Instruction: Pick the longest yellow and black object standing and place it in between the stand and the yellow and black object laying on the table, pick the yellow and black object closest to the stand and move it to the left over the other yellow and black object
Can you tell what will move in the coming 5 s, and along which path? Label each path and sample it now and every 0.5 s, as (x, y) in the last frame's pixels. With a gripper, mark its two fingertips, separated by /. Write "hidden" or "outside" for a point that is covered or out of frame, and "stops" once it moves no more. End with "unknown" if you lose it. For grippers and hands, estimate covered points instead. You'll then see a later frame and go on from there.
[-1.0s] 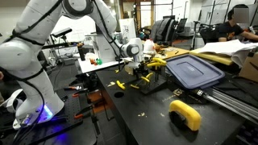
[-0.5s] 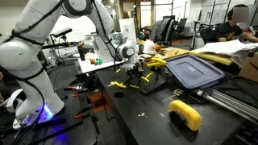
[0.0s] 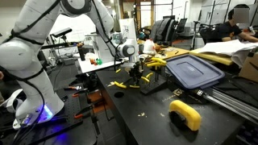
small yellow-handled hex key: (135, 85) (131, 84) (126, 83) (120, 80) (115, 79) (112, 82) stops
gripper: (138, 82)/(135, 81) (137, 82)/(136, 81) (133, 81)/(132, 81) (127, 78)/(126, 77) (121, 79)/(120, 78) (120, 78)/(120, 77) (123, 79)/(121, 78) (127, 73)/(122, 71) (128, 66)/(122, 64) (127, 61)/(121, 59) (126, 54)/(120, 52)

